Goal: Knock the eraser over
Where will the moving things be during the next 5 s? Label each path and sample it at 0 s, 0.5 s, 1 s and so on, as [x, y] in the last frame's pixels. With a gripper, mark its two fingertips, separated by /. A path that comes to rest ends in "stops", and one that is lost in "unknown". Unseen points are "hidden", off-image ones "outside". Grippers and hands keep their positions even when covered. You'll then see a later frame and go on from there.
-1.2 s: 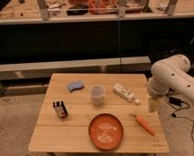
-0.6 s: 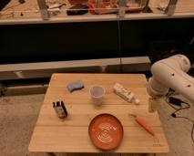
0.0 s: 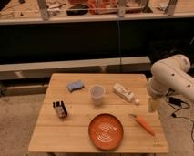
robot's right gripper: [150, 113]/[144, 91] [150, 113]/[144, 91] [143, 110]/[136, 88] [139, 108]/[130, 87] [135, 107]/[125, 86] [129, 107]/[117, 87] [116, 108]/[102, 90] [107, 109]/[92, 93] [101, 111]/[85, 95] [97, 112]/[81, 97] [94, 111]/[80, 98]

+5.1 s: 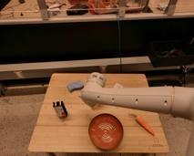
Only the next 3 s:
black and white eraser: [60, 110] [60, 110] [60, 110] [60, 110] [60, 110] [63, 114] [66, 120]
robot's right gripper: [93, 110]/[80, 99] [86, 106]/[83, 103] [82, 104]/[81, 103] [78, 103]/[77, 103] [72, 105]/[71, 105] [67, 107]/[66, 107] [63, 109]/[61, 109]

